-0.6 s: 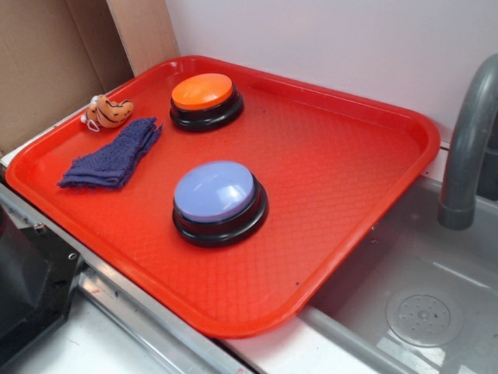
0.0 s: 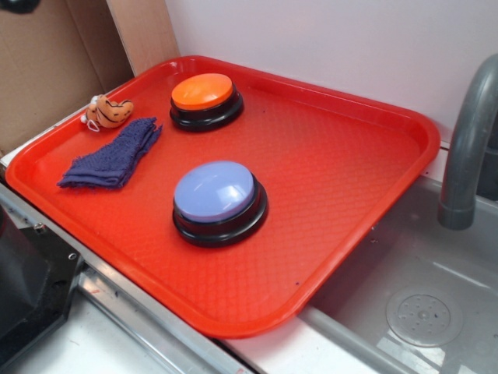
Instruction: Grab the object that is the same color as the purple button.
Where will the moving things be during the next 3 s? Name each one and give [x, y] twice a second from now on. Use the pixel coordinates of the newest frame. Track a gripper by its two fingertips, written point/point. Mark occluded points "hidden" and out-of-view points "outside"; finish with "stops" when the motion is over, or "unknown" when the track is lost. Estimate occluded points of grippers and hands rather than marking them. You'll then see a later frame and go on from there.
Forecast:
purple cloth: [114, 157] [114, 157] [114, 157] [114, 157] [107, 157] stops
robot's right gripper: outside/[28, 10] [17, 47]/[64, 54] [45, 94]/[95, 100] [86, 147]/[134, 148] [110, 158]/[143, 154] [117, 158]/[141, 157] [125, 130]/[143, 131]

